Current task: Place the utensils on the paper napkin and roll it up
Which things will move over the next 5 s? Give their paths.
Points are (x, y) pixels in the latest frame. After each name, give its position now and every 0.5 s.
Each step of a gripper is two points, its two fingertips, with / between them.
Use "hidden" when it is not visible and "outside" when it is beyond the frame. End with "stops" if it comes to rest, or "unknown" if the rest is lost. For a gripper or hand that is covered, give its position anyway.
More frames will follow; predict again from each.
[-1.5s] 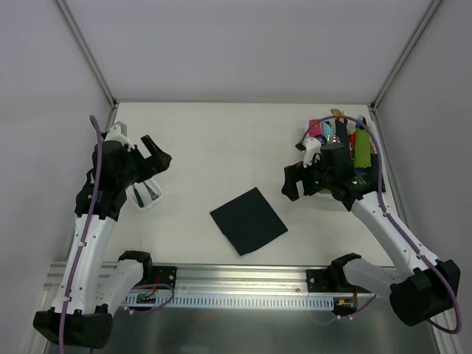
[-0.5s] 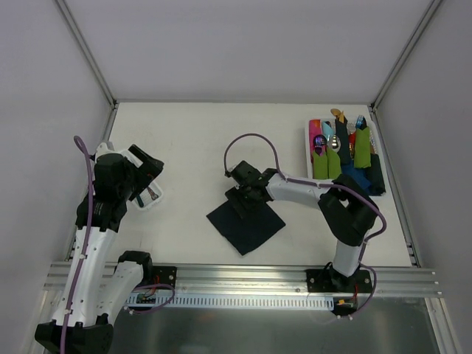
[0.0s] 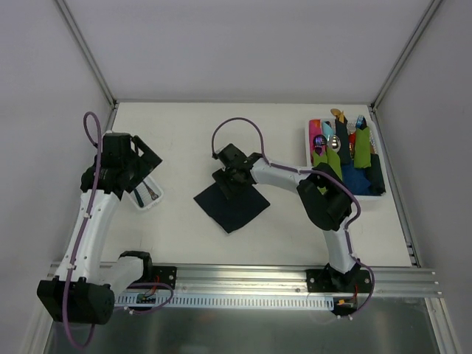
iridescent fork: (145, 182) (145, 182) (145, 182) (145, 182) (143, 179) (141, 176) (155, 165) (222, 158) (233, 168) (236, 175) (236, 178)
robot's left gripper: (140, 179)/(159, 161) (128, 174)/(141, 161) (137, 171)/(140, 168) (143, 187)/(147, 184) (143, 183)/(147, 180) (143, 182)/(144, 182) (139, 151)/(140, 151) (228, 163)/(229, 163) (237, 175)/(238, 175) (238, 180)/(239, 180) (236, 185)/(237, 185)
robot's right gripper: (228, 195)/(242, 187) (223, 187)/(240, 176) (231, 161)/(249, 149) (273, 162)/(290, 157) (278, 169)/(294, 165) (278, 169)/(293, 166) (278, 173)/(293, 169) (292, 174)/(308, 173) (292, 177)/(308, 177) stops

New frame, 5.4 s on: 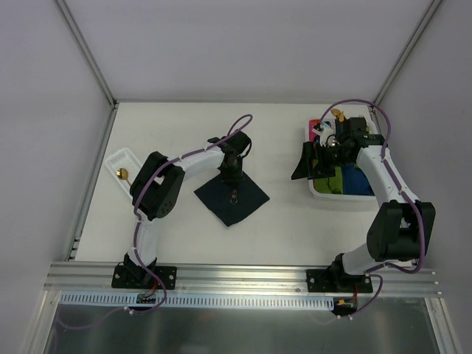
robot's left gripper: (236, 186)/(237, 186) (236, 186)/(238, 186) (236, 186)/(238, 186) (236, 183)/(238, 183) (236, 186)/(237, 186) (236, 187)/(237, 187) (236, 191)/(238, 191) (233, 189)/(240, 189) (141, 152)/(149, 146) (127, 177)/(135, 172) (130, 182)/(137, 177)

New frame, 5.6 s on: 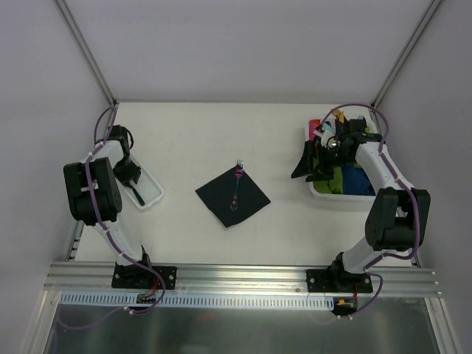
gold spoon with green handle: (131, 187) (132, 181) (184, 174) (227, 176) (231, 179) (232, 183) stops
robot's left gripper: (130, 186)/(135, 183) (132, 181)/(133, 180) (179, 138)/(180, 138) (230, 178)/(231, 178) (232, 177)/(233, 177) (234, 182)/(235, 182) (233, 182)/(234, 182) (230, 184)/(236, 184) (221, 161)/(233, 160) (183, 173)/(196, 168) (198, 181)/(204, 179)
robot's right gripper: (293, 176)/(306, 180) (293, 176)/(306, 180) (293, 176)/(307, 179) (293, 176)/(306, 180) (292, 176)/(306, 180) (292, 176)/(306, 180) (292, 176)/(305, 180) (292, 176)/(305, 180) (277, 188)/(290, 183) (233, 226)/(238, 205) (246, 199)/(255, 186)

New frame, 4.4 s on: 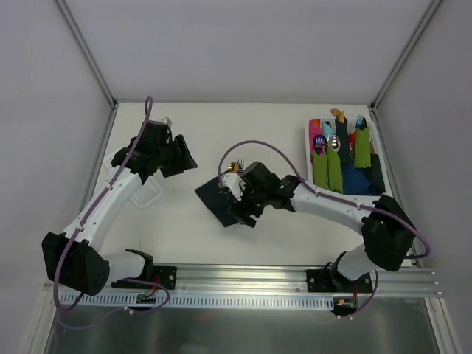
robot's left gripper: (184, 169)/(196, 164) (191, 177)/(197, 175) (215, 191)/(219, 191) (219, 195)/(223, 194) (221, 198)/(226, 197) (221, 198)/(227, 197) (221, 198)/(228, 196) (221, 197)/(229, 196) (223, 179)/(229, 178) (223, 185)/(226, 184) (225, 183)/(227, 183)
robot's right gripper: (240, 222)/(246, 203) (236, 214)/(243, 197) (259, 194)/(270, 185) (263, 194)/(274, 186) (265, 194)/(276, 186) stops

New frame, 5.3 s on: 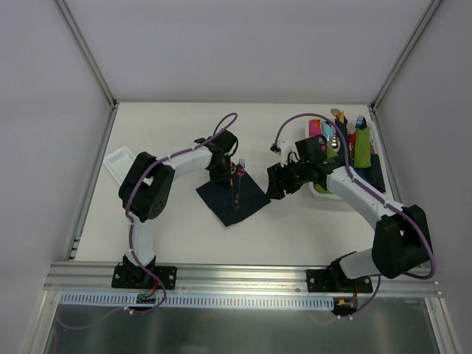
robot's left gripper: (226, 185)/(228, 185) (226, 185)/(230, 184) (226, 185)/(231, 184) (224, 183)/(232, 182) (188, 147)/(202, 141) (180, 166)/(195, 158) (179, 166)/(194, 158) (179, 166)/(194, 158) (179, 167)/(194, 159) (184, 169)/(198, 162) (203, 193)/(207, 191)
robot's right gripper: (267, 196)/(278, 189) (267, 196)/(278, 189) (267, 196)/(278, 189) (267, 196)/(278, 190) (243, 216)/(250, 204) (226, 233)/(229, 216) (225, 224)/(227, 214) (225, 227)/(226, 221) (229, 216)/(229, 216) (231, 195)/(231, 195) (232, 198)/(232, 198)

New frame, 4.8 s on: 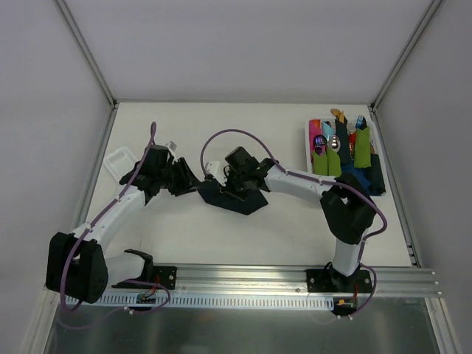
robot's left gripper: (196, 187)/(202, 184) (211, 192)/(214, 190) (220, 193)/(222, 191) (221, 194)/(221, 193) (223, 194)/(223, 194) (231, 200)/(232, 199) (229, 200)/(229, 200) stops
robot's right gripper: (231, 197)/(231, 197) (232, 192)/(232, 192) (234, 192)/(234, 192) (233, 190)/(233, 189) (247, 172)/(249, 170) (251, 199)/(252, 199) (252, 204)/(253, 204) (251, 203)/(252, 202) (260, 185)/(266, 184) (249, 195)/(254, 193) (248, 198)/(251, 197)

